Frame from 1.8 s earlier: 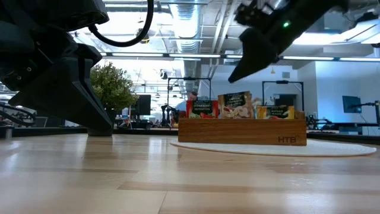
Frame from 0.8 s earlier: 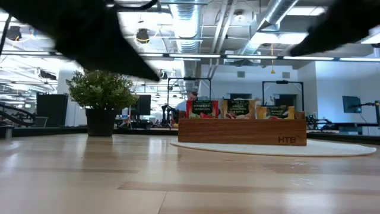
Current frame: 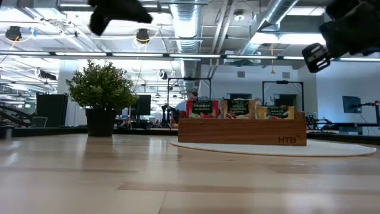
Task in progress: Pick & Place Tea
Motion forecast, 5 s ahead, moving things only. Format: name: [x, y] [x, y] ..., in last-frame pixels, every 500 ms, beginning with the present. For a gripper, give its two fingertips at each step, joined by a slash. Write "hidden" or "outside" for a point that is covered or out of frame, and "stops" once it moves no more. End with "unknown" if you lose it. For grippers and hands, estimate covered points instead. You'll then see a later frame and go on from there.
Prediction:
robot's left gripper: [156, 18]/[156, 18] [116, 37]/[116, 37] [102, 45]/[102, 45] [79, 49]/[79, 49] [71, 62]/[71, 62] [83, 52]/[83, 52] [112, 43]/[112, 43] [101, 54]/[101, 54] [100, 63]/[100, 63] stops
robot's right gripper: [324, 27]/[324, 27] [344, 30]/[344, 30] [364, 17]/[364, 17] [324, 41]/[324, 41] [323, 41]/[323, 41] [322, 42]/[322, 42] [322, 42]/[322, 42] [322, 42]/[322, 42] [322, 42]/[322, 42] [304, 51]/[304, 51] [307, 48]/[307, 48]

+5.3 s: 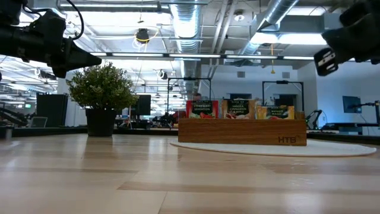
robot's right gripper: [322, 37]/[322, 37] [341, 28]/[341, 28] stops

